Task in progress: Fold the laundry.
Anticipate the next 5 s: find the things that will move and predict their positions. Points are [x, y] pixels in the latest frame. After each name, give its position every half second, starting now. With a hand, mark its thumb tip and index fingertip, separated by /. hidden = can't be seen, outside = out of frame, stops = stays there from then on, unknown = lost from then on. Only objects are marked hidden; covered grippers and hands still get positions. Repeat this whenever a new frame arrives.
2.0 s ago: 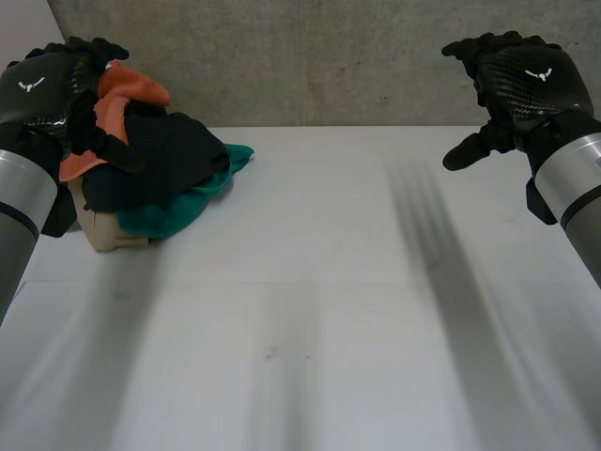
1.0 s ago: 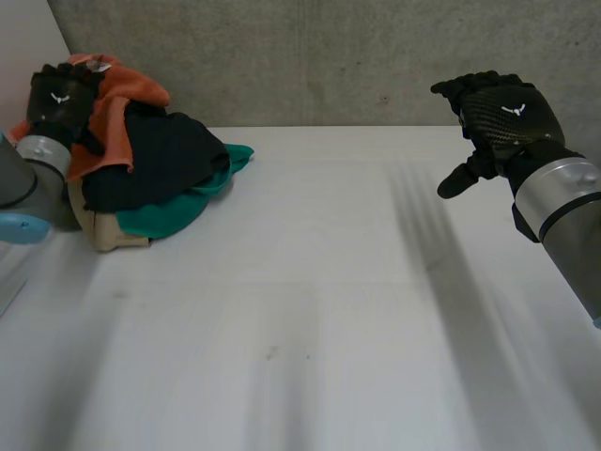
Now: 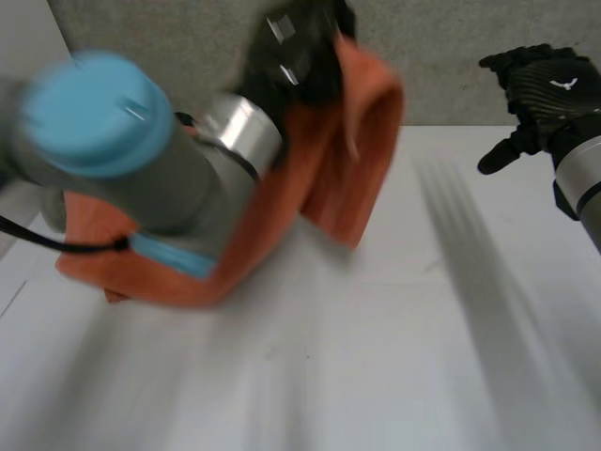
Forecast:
orange towel: [244, 197] [235, 242] [235, 242] [235, 242] [235, 242] [261, 230] [346, 274] [346, 274] [356, 241] [394, 132] [373, 229]
left robot hand: [336, 86]/[349, 42] [294, 200]/[310, 99] [192, 240]/[224, 176] [252, 139]/[276, 89] [151, 226]/[185, 164] [207, 160]/[228, 120] [334, 258]/[350, 200] [281, 271]/[301, 201] [278, 231]/[289, 182] [242, 58]/[253, 40] [251, 214]/[264, 184]
right robot hand: [482, 169]/[481, 63] [488, 207]/[474, 112] [440, 261]/[405, 174] [444, 258]/[409, 171] [439, 261]/[403, 174] [440, 264]/[405, 179] [470, 256]/[439, 169] [466, 291]/[421, 212] [434, 246]/[394, 187] [459, 86]/[447, 59] [438, 293]/[405, 249]

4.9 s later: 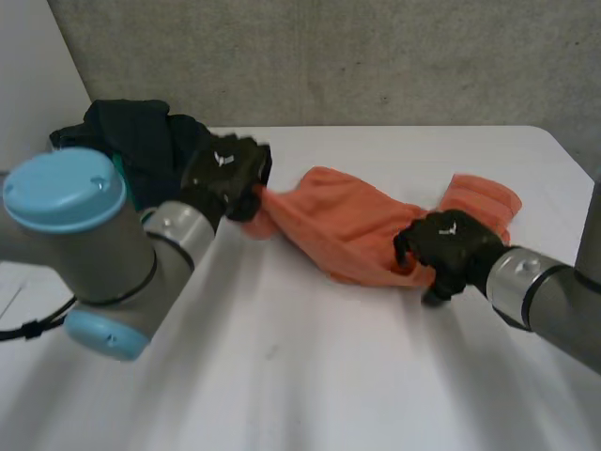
orange towel: [376, 228] [364, 234] [369, 226] [397, 214] [397, 164] [389, 129] [387, 189] [385, 249] [413, 225] [404, 258] [423, 66]
left robot hand: [252, 212]/[264, 183] [249, 219]/[265, 186] [248, 225]/[264, 189] [194, 201]/[206, 170] [191, 161]/[200, 132] [201, 138]/[210, 109] [203, 193]/[213, 163] [204, 249]/[217, 216] [176, 191]/[187, 158] [212, 205]/[224, 180] [180, 99]/[189, 70]
right robot hand: [429, 301]/[400, 258] [474, 260]/[427, 210] [466, 220]/[439, 190] [554, 191]/[530, 158] [548, 170]/[534, 134] [518, 164]/[513, 129] [516, 217]/[501, 186] [514, 270]/[489, 242] outside [575, 209]/[549, 179] [562, 86]/[552, 49]

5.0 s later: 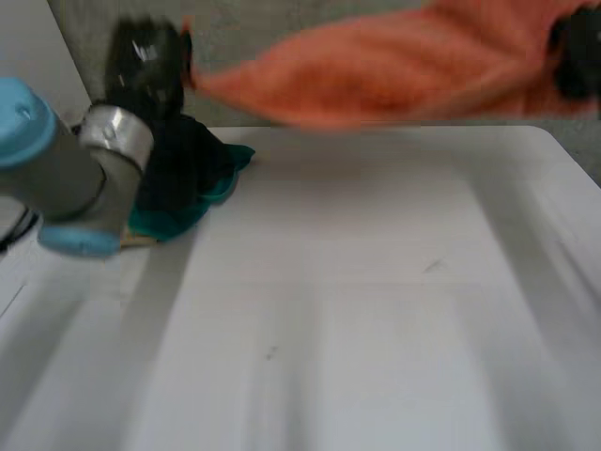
orange towel: [423, 66] [386, 212] [378, 239] [381, 233] [393, 251] [384, 236] [376, 221] [394, 305] [385, 19] [389, 116] [405, 275]
left robot hand: [180, 99]/[189, 70] [194, 222]/[208, 190] [193, 244]/[207, 212] [177, 213]/[192, 180] [178, 209]/[193, 176] [197, 229]/[216, 189] [216, 250]/[240, 202] [193, 350]/[235, 296] outside [189, 150]/[211, 109] [197, 351]/[240, 296]
right robot hand: [562, 86]/[552, 49] [526, 240]/[507, 213] [532, 269]/[512, 248] [541, 268]/[522, 250] [596, 232]/[585, 195] [572, 239]/[558, 208] [548, 247]/[532, 221] [599, 310]/[591, 272] outside [599, 129]/[597, 95] [599, 301]/[599, 267]

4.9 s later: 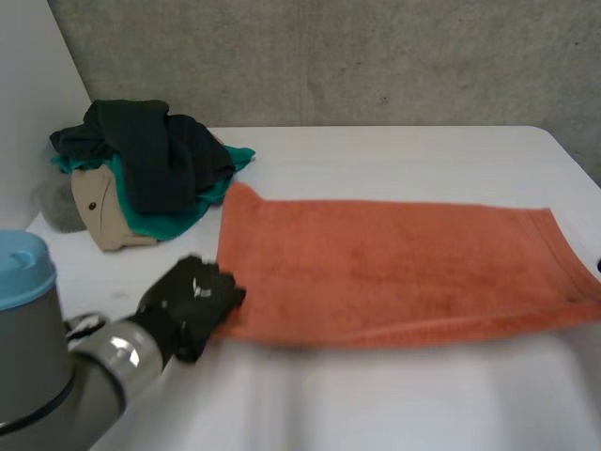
orange towel: [407, 271] [399, 293] [399, 288] [399, 284] [400, 241] [395, 131] [393, 171] [394, 275] [394, 280] [394, 272] [428, 277]
left robot hand: [194, 355]/[239, 299] [207, 335]/[244, 287] [191, 329]/[213, 290] [175, 323]/[182, 293] [154, 206]/[167, 178] [165, 84]/[177, 70] [170, 184]/[194, 148] [182, 291]/[216, 238] [203, 253]/[231, 200] [217, 245]/[245, 180] [219, 256]/[251, 177]
right robot hand: [599, 301]/[599, 268] [599, 301]/[593, 265] outside outside outside outside outside outside [590, 228]/[561, 171] [595, 260]/[579, 209] [599, 291]/[597, 246]

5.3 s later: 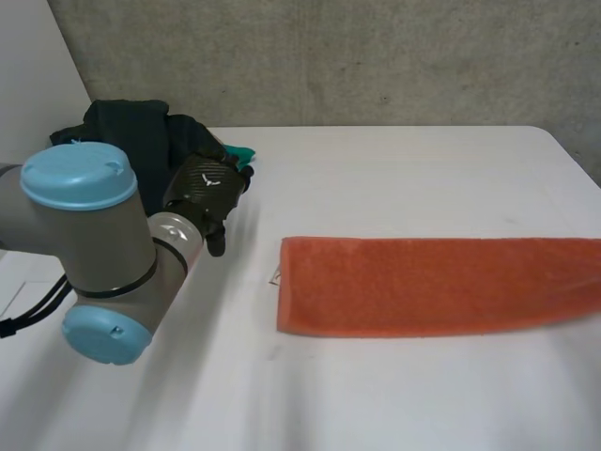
orange towel: [479, 285] [390, 284] [387, 287] [383, 287] [368, 287] [365, 287] [356, 288] [347, 287] stops
left robot hand: [217, 253]/[251, 170] [204, 268]/[234, 180] [220, 265]/[252, 175] [228, 265]/[263, 173] [237, 259]/[269, 162] [254, 257]/[284, 161] [249, 263]/[279, 168] [276, 265]/[303, 174] [313, 288]/[333, 205] [316, 280]/[353, 192] [351, 266]/[419, 171]
right robot hand: outside [349, 296]/[297, 256] [438, 291]/[395, 210] [494, 252]/[467, 205] [366, 315]/[326, 258] [407, 261]/[387, 207] [366, 291]/[332, 252] [368, 319]/[322, 246] [412, 285]/[395, 206] [414, 324]/[393, 246] [399, 329]/[383, 265]

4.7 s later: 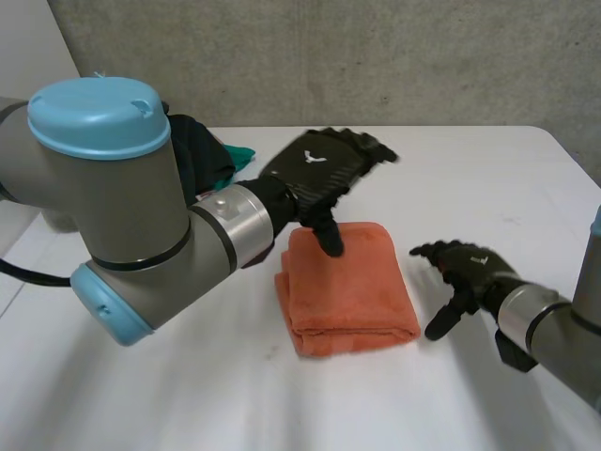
orange towel: [347, 288] [345, 288] [480, 195] [551, 188] [562, 191] stops
black garment: [146, 151] [146, 151] [146, 151] [146, 151] [146, 151] [156, 133] [167, 111] [289, 220] [335, 255] [329, 243] [324, 230]
teal green garment: [158, 188] [158, 188] [158, 188] [158, 188] [158, 188] [160, 187] [163, 186] [174, 174] [176, 169] [171, 168] [167, 167]
left robot hand: [336, 253]/[395, 158] [361, 275]/[435, 179] [368, 250]/[447, 142] [377, 254]/[458, 143] [316, 168]/[360, 49] [236, 100]/[263, 20] [155, 42]/[174, 14] [282, 175]/[311, 109] [325, 219]/[354, 145] [310, 203]/[336, 143] [296, 188]/[317, 141]
right robot hand: [430, 335]/[411, 252] [377, 324]/[364, 274] [501, 206]/[502, 171] [582, 211]/[587, 173] [547, 202]/[526, 133] [518, 232]/[485, 152] [498, 275]/[457, 191] [502, 254]/[472, 167] [496, 219]/[473, 148] [482, 173]/[465, 132] [469, 127]/[457, 116]

